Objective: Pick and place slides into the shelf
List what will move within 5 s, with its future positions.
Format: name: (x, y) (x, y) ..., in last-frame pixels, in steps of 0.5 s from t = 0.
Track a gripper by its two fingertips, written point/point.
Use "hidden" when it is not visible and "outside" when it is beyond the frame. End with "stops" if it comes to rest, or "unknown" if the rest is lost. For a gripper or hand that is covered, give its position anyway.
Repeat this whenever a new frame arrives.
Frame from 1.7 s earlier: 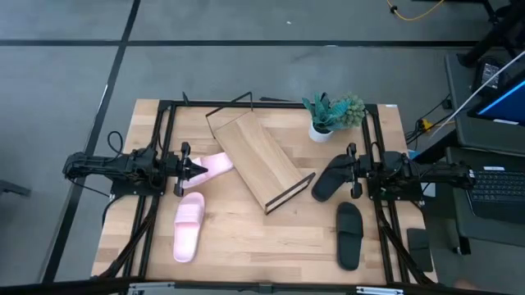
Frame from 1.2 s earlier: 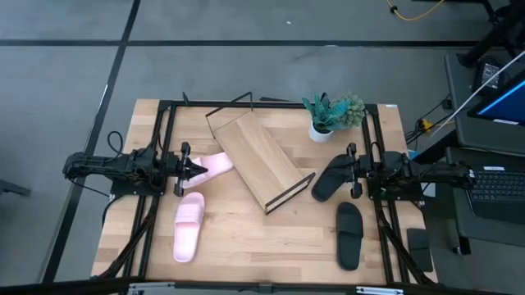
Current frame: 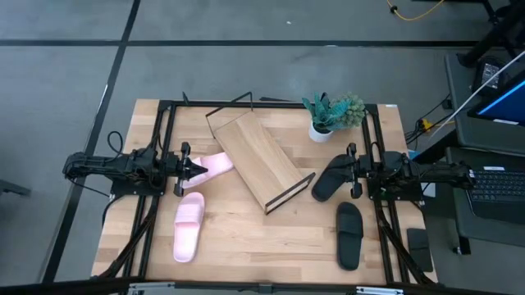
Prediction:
robot's left gripper: (208, 171)/(208, 171) (208, 171)/(208, 171) (208, 171)/(208, 171) (208, 171)/(208, 171) (208, 171)/(208, 171) (208, 171)/(208, 171) (208, 171)/(208, 171) (208, 171)/(208, 171) (208, 171)/(208, 171) (208, 169)/(208, 169) (210, 148)/(210, 148)
robot's right gripper: (329, 170)/(328, 167) (329, 170)/(328, 167) (329, 170)/(328, 167) (329, 170)/(328, 167) (329, 170)/(328, 167) (329, 170)/(328, 167) (329, 170)/(328, 167) (329, 170)/(328, 167) (329, 170)/(329, 166) (331, 167)/(331, 164) (330, 159)/(330, 158)

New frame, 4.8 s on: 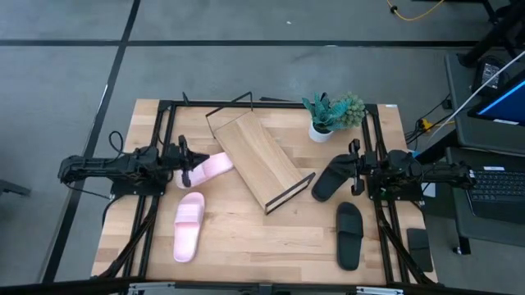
robot's left gripper: (210, 156)/(210, 156) (211, 146)/(211, 146) (211, 171)/(211, 171) (213, 159)/(213, 159) (199, 153)/(199, 153) (189, 168)/(189, 168) (189, 171)/(189, 171) stops
robot's right gripper: (331, 163)/(331, 162) (331, 153)/(331, 153) (320, 167)/(320, 167) (317, 166)/(317, 166) (307, 167)/(307, 166) stops

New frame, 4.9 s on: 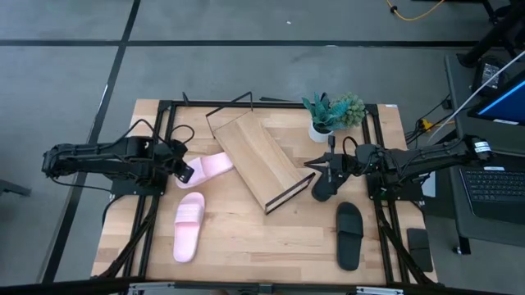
robot's left gripper: (189, 172)/(190, 173) (187, 170)/(192, 173) (187, 168)/(192, 172) (188, 168)/(192, 173) (193, 165)/(196, 171) (192, 167)/(196, 171) (197, 165)/(200, 170) (204, 165)/(207, 170) (205, 164)/(208, 170) (196, 168)/(201, 171) (195, 173)/(201, 175)

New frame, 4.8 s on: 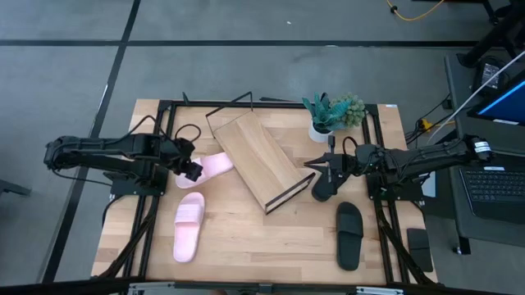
robot's left gripper: (195, 173)/(201, 175) (194, 174)/(200, 176) (188, 184)/(195, 185) (187, 183)/(194, 183) (187, 182)/(195, 183) (192, 183)/(198, 184) (196, 180)/(202, 182) (197, 179)/(203, 181) (200, 177)/(205, 178) (201, 175)/(206, 177) (204, 176)/(205, 176)

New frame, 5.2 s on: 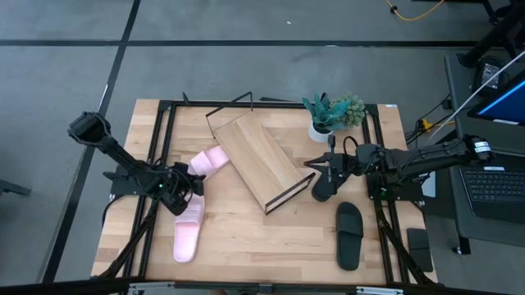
pink slide sandal: (208, 162) (207, 170) (200, 172) (195, 171) (200, 161) (205, 151) (212, 143) (230, 142) (238, 134) (238, 132) (235, 127)
robot's left gripper: (205, 177)/(205, 177) (204, 188)/(204, 188) (193, 187)/(193, 187) (193, 185)/(193, 185) (197, 182)/(197, 182) (201, 169)/(201, 169) (210, 161)/(210, 161) (226, 159)/(226, 159) (233, 151)/(233, 151) (233, 146)/(233, 146) (231, 141)/(231, 141)

